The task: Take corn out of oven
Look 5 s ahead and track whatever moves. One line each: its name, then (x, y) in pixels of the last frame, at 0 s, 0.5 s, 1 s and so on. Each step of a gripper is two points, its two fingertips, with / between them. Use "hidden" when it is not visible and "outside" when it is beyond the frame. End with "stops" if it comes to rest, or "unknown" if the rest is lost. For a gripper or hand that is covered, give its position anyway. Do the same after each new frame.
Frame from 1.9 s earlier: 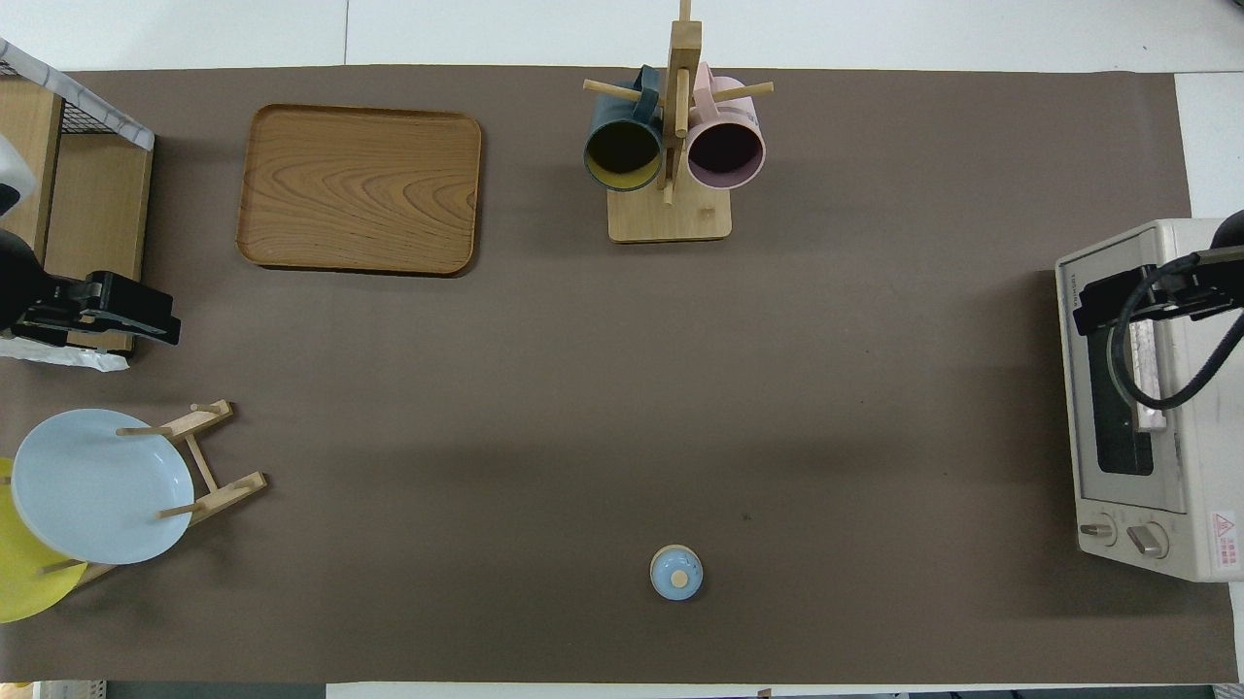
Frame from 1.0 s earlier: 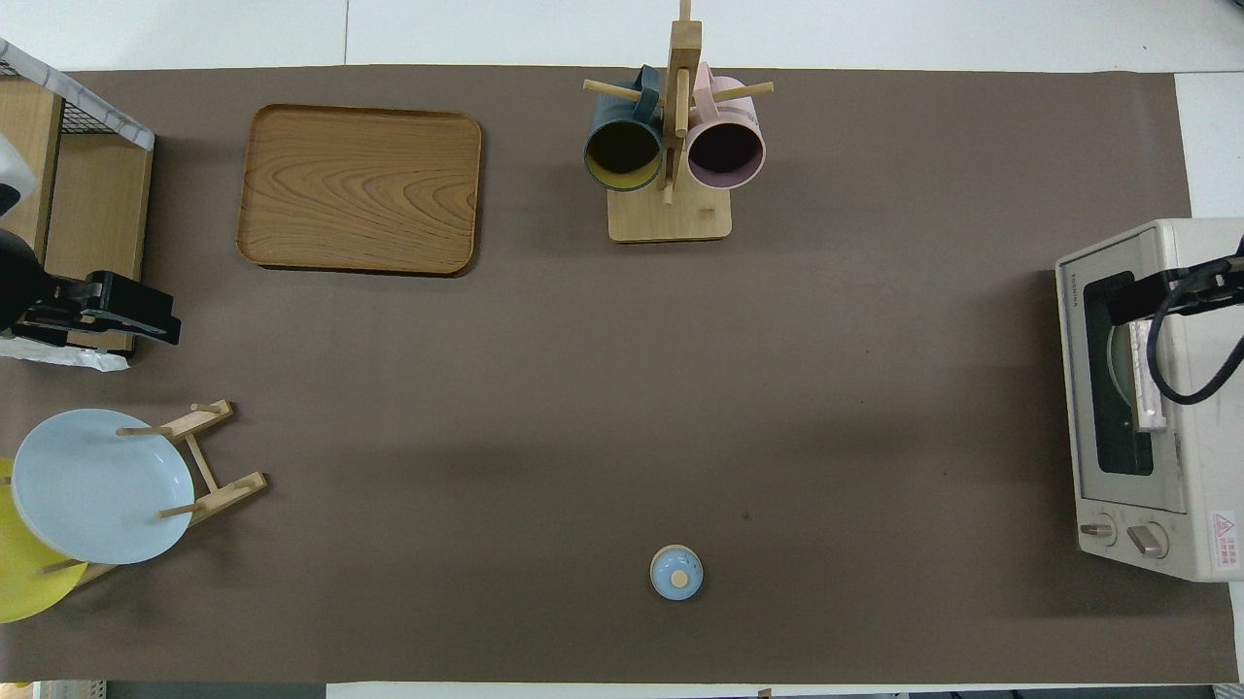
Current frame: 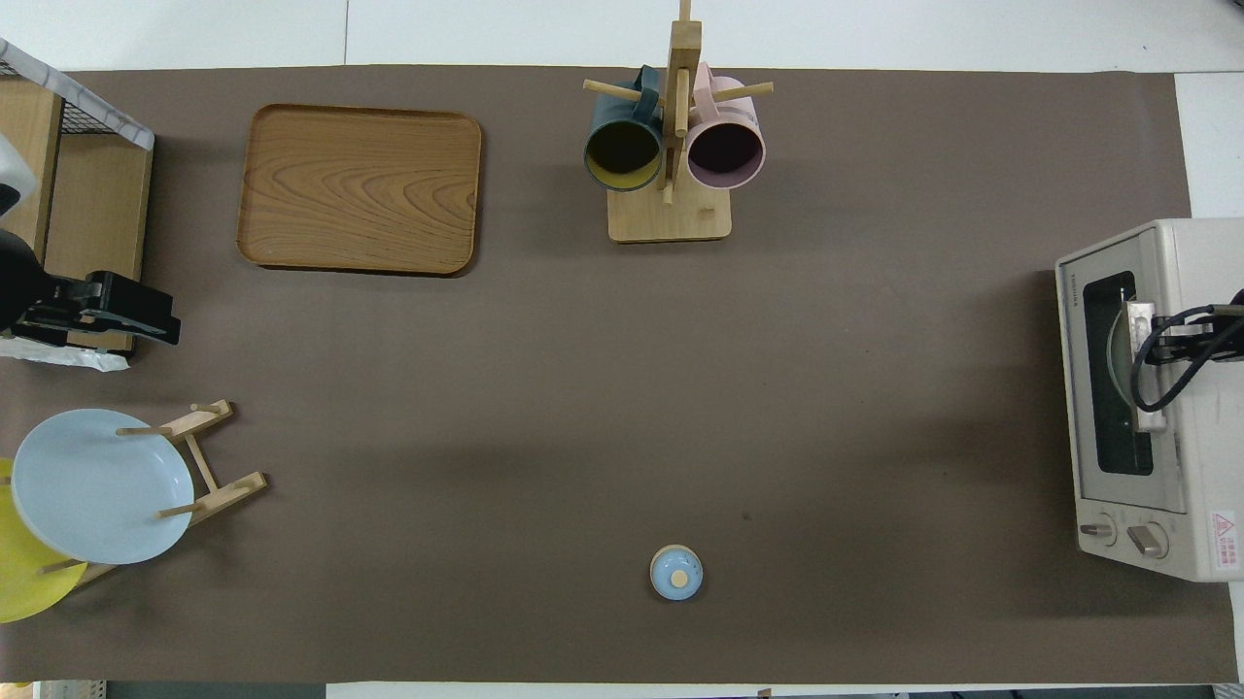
toaster oven door: (1120, 371) (1120, 371) (1120, 371) (1102, 371) (1064, 373) (1036, 376) (1017, 379) stops
robot's right gripper: (1153, 352)/(1153, 351) (1149, 355)/(1148, 354) (1145, 358)/(1144, 358) (1108, 359)/(1107, 359) (1039, 362)/(1038, 362) (982, 358)/(981, 358) (946, 357)/(946, 357) (929, 358)/(928, 358) (919, 342)/(918, 342) (946, 340)/(944, 340) (1033, 350)/(995, 352)

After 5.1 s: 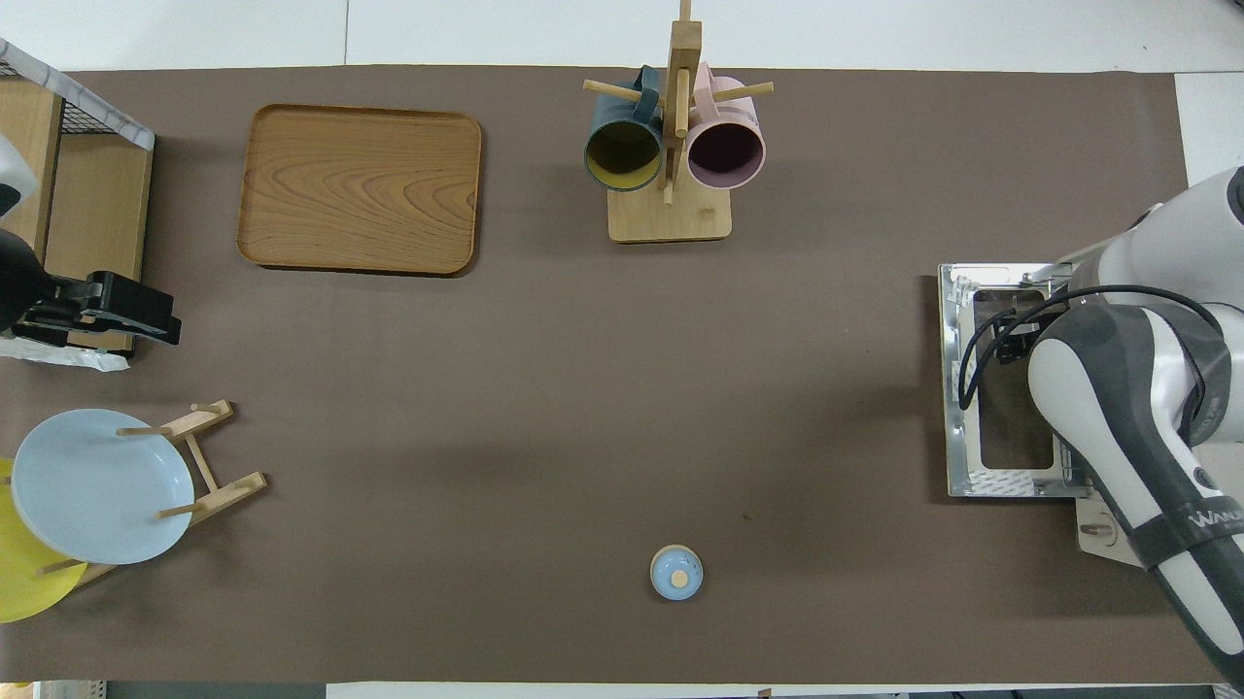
light green plate: hidden (1103, 351) (1092, 347) (1079, 338) hidden (710, 373) (648, 374) stops
yellow corn cob: hidden hidden (1072, 354) (1057, 348) hidden (733, 373) (671, 373) (659, 379) stops
robot's left gripper: (165, 329)/(59, 333) (166, 329)/(60, 333) (169, 329)/(62, 332) (171, 329)/(65, 332) (171, 329)/(65, 332) (168, 329)/(61, 332) (165, 323)/(59, 327) (165, 316)/(59, 320) (183, 312)/(80, 315) (303, 335)/(208, 344) (522, 360)/(439, 373)
robot's right gripper: (1040, 353)/(1002, 355) (1042, 361)/(1006, 365) (1029, 374)/(1022, 375) (981, 361)/(978, 362) (841, 353)/(839, 353) (617, 394)/(615, 394) (580, 384)/(579, 384) (572, 379)/(562, 378) (613, 341)/(611, 341) (825, 342)/(825, 342) (919, 377)/(918, 377)

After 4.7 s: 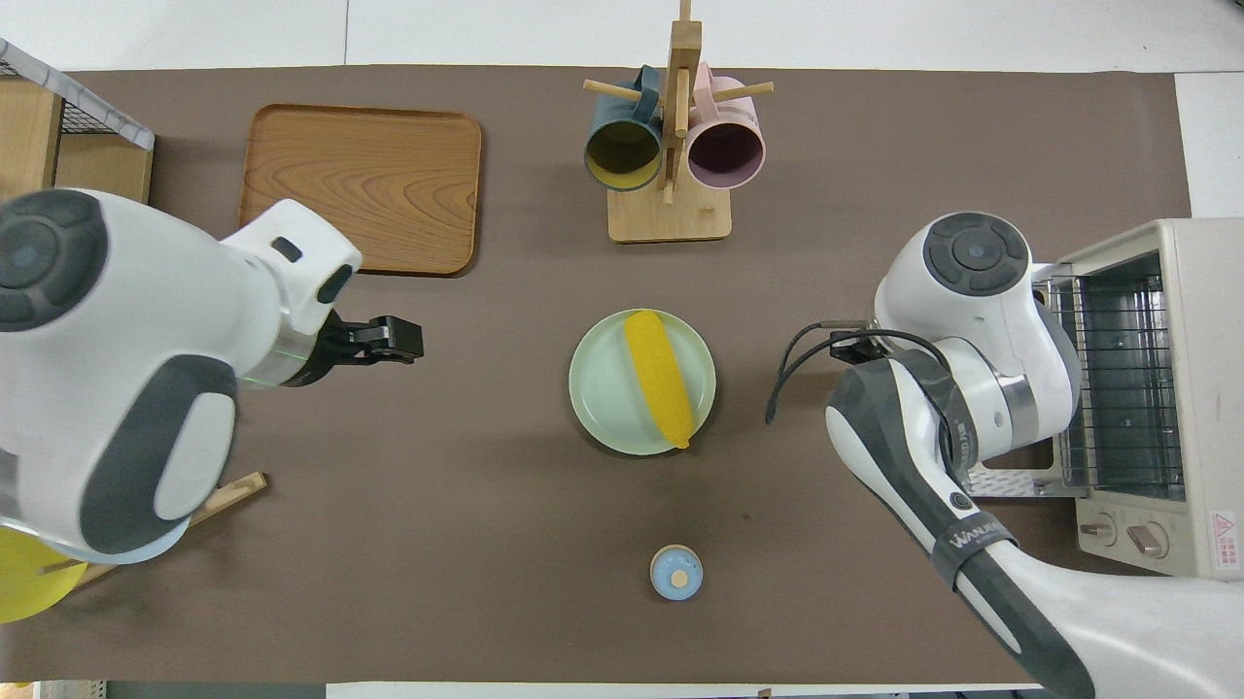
toaster oven door: (1009, 381) (1009, 381) (1025, 378) (1044, 375) (1086, 373) (1120, 371) stops
yellow corn cob: (659, 379) (659, 379) (659, 379) (659, 379) (657, 373) (625, 351) (476, 266) (348, 210) (331, 173) (339, 169) (343, 171)
robot's left gripper: (404, 348)/(315, 359) (616, 373)/(539, 385) (679, 350)/(610, 368) (686, 360)/(621, 378) (682, 362)/(635, 377) (658, 339)/(622, 352) (498, 250)/(458, 264) (362, 196)/(322, 207) (362, 160)/(325, 167) stops
robot's right gripper: (876, 365)/(875, 365) (924, 379)/(923, 379) (934, 379)/(933, 379) (991, 373)/(990, 373) (1142, 369)/(1141, 369) (1151, 377)/(1150, 378) (1147, 353)/(1142, 354) (1137, 340)/(1079, 354) (1168, 330)/(1065, 351) (1161, 327)/(1057, 341) (1154, 323)/(1049, 339)

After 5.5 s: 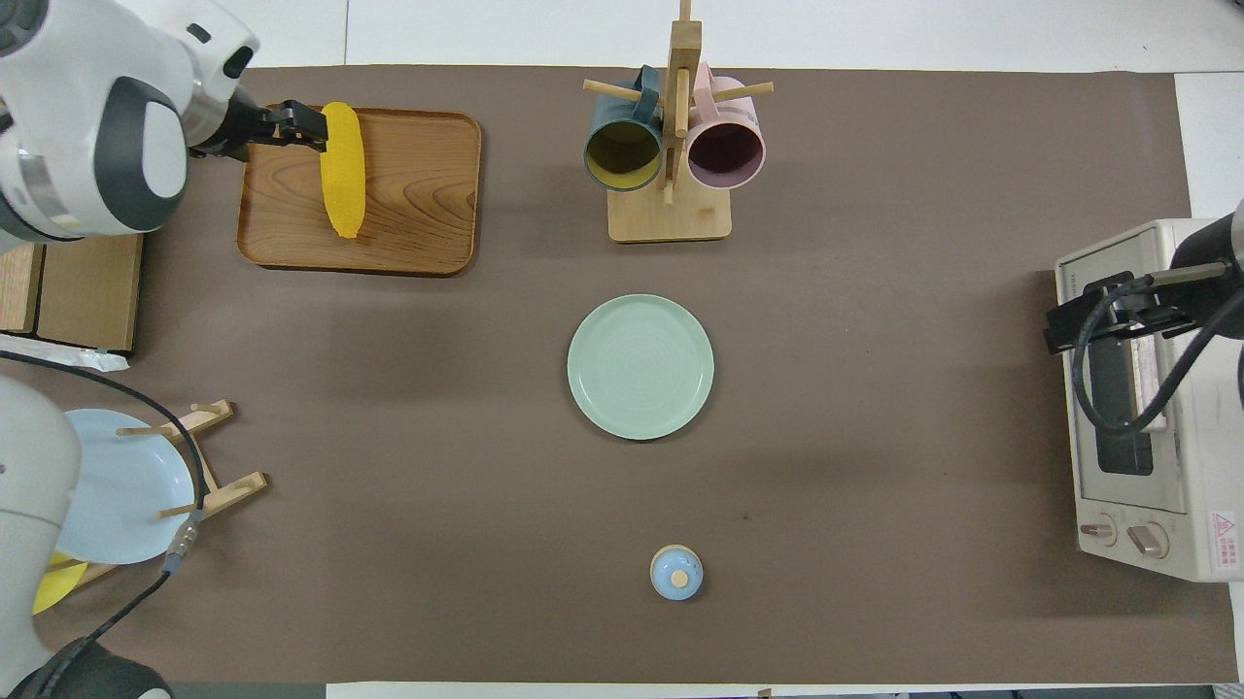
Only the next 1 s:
robot's left gripper: (314, 139)/(242, 149) (184, 185)/(91, 200) (102, 273)/outside

